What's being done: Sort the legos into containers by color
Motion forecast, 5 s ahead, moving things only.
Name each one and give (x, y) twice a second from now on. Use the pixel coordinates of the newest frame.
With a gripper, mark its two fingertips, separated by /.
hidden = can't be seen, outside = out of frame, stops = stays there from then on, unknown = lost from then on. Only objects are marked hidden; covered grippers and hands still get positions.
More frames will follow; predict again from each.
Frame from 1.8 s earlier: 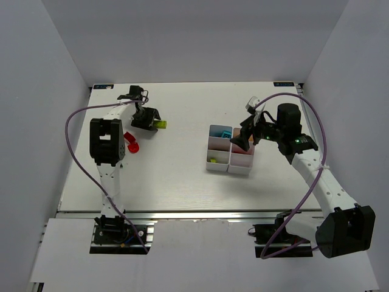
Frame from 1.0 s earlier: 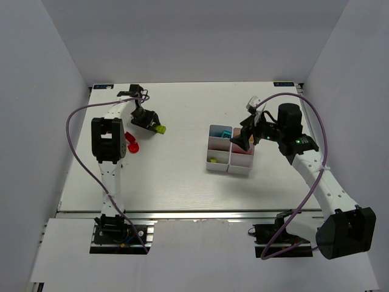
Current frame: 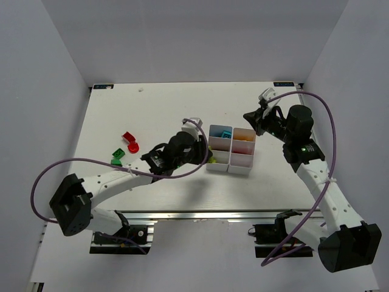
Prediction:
lime green lego brick: (208, 150) hidden hidden (221, 161) stops
green sloped lego piece: (117, 164) (117, 164) hidden hidden hidden (117, 164) hidden hidden hidden (158, 149) hidden
robot's left gripper: (204, 151)/(211, 152) (210, 149)/(218, 151) (213, 147)/(220, 150) (210, 144)/(223, 148) (181, 129)/(182, 128) (115, 167)/(125, 150) (118, 175)/(124, 163) (116, 172)/(121, 161) (115, 168)/(118, 163) (181, 150)/(185, 147) (231, 153)/(236, 154)
robot's right gripper: (244, 115)/(244, 115) (245, 117)/(245, 117) (245, 117)/(245, 117) (244, 119)/(246, 117) (233, 136)/(243, 120) (227, 145)/(234, 131) (225, 146)/(231, 133) (224, 147)/(231, 133) (225, 147)/(231, 133) (235, 123)/(235, 123) (253, 113)/(254, 112)

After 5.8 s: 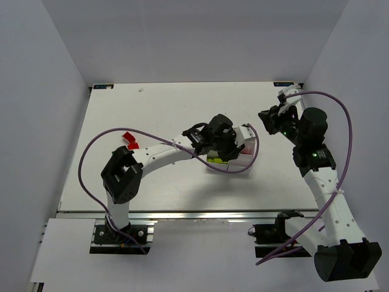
robot's left gripper: (236, 153)/(237, 158) (244, 158)/(246, 163) (243, 151)/(247, 162) (182, 125)/(198, 131) (143, 101)/(166, 98) (127, 111)/(148, 103) (125, 112)/(147, 104) (121, 110)/(144, 101) (114, 110)/(135, 99) (109, 111)/(131, 99) (111, 116)/(131, 104)
robot's right gripper: (259, 113)/(261, 112) (260, 113)/(262, 112) (260, 113)/(263, 111) (243, 108)/(259, 99) (164, 133)/(173, 121) (127, 146)/(137, 138) (124, 138)/(134, 131) (125, 141)/(133, 135) (127, 143)/(134, 138) (127, 142)/(133, 139) (127, 145)/(131, 141)

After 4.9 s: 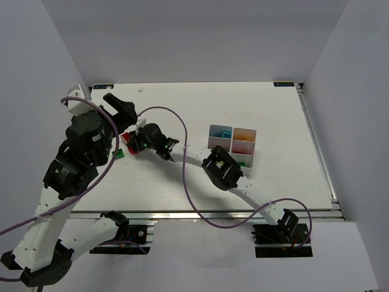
red rectangular lego brick: (127, 138) (142, 130) (179, 112) (220, 127) (239, 139) (244, 142) stops
robot's left gripper: (111, 115)/(131, 103) (113, 120)/(132, 108) (117, 121)/(135, 109) (134, 124)/(152, 114) (140, 129)/(157, 120) (141, 130)/(158, 120) (141, 130)/(158, 120) (143, 130)/(160, 121) stops
robot's right gripper: (127, 145)/(132, 141) (129, 139)/(134, 135) (169, 122)/(173, 116) (230, 134)/(233, 125) (246, 146)/(247, 138) (251, 146)/(252, 138) (252, 145)/(253, 138) (252, 145)/(253, 137) (252, 145)/(253, 137) (252, 144)/(253, 137) (250, 148)/(250, 141)

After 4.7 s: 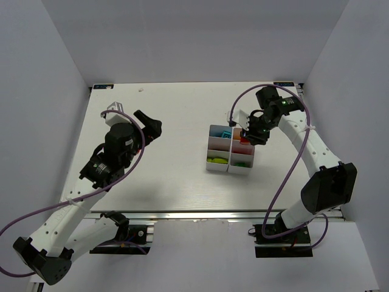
red rectangular lego brick: (245, 140) (244, 143) (242, 147) (239, 150) stops
red rounded lego piece: (134, 149) hidden hidden (134, 149) (134, 149) (134, 149) (134, 149) (150, 146) (167, 142) hidden hidden
robot's left gripper: (143, 132)/(160, 122) (143, 133)/(160, 123) (144, 134)/(161, 123) (141, 136)/(152, 124) (134, 153)/(144, 138) (130, 157)/(143, 145) (130, 153)/(139, 146) (137, 154)/(146, 147) (191, 141)/(201, 140) (228, 144)/(238, 148) (234, 138)/(245, 142)
robot's right gripper: (252, 144)/(252, 137) (250, 150)/(250, 142) (248, 151)/(249, 140) (245, 153)/(247, 134) (231, 138)/(235, 125) (228, 140)/(234, 128) (229, 139)/(235, 127) (230, 138)/(236, 125) (242, 126)/(251, 114) (252, 123)/(264, 113) (255, 123)/(267, 112)

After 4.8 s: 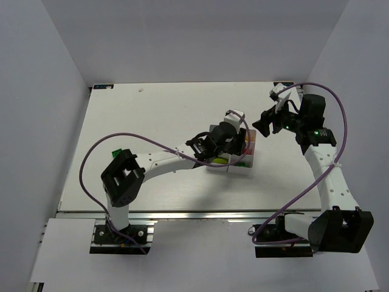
green square lego brick: (118, 154) (118, 154) (118, 154) (118, 154) (118, 154) (118, 154) (117, 153) (118, 153) (120, 154) (174, 149) (206, 145)
robot's left gripper: (233, 140)/(244, 144) (233, 141)/(244, 146) (233, 140)/(246, 146) (196, 126)/(204, 125) (115, 158)/(126, 142) (119, 166)/(123, 149) (118, 159)/(120, 143) (114, 161)/(115, 148) (116, 158)/(117, 150) (174, 136)/(180, 131) (219, 146)/(226, 148)
robot's right gripper: (253, 123)/(264, 113) (255, 123)/(267, 112) (255, 123)/(267, 112) (251, 129)/(261, 116) (241, 140)/(248, 127) (240, 141)/(247, 128) (240, 142)/(247, 129) (240, 142)/(247, 129) (240, 143)/(247, 130) (241, 140)/(248, 127) (256, 117)/(268, 108)

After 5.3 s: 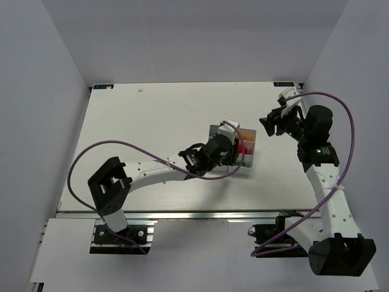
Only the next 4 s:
robot's left gripper: (229, 149)/(237, 152) (240, 149)/(248, 153) (237, 149)/(245, 153) (235, 148)/(247, 153) (210, 135)/(232, 139) (168, 120)/(189, 117) (159, 120)/(180, 117) (160, 123)/(181, 120) (159, 124)/(180, 120)
robot's right gripper: (260, 118)/(272, 110) (261, 117)/(274, 109) (261, 118)/(274, 110) (261, 118)/(273, 110) (255, 124)/(271, 113) (251, 129)/(266, 121) (254, 126)/(270, 120) stops

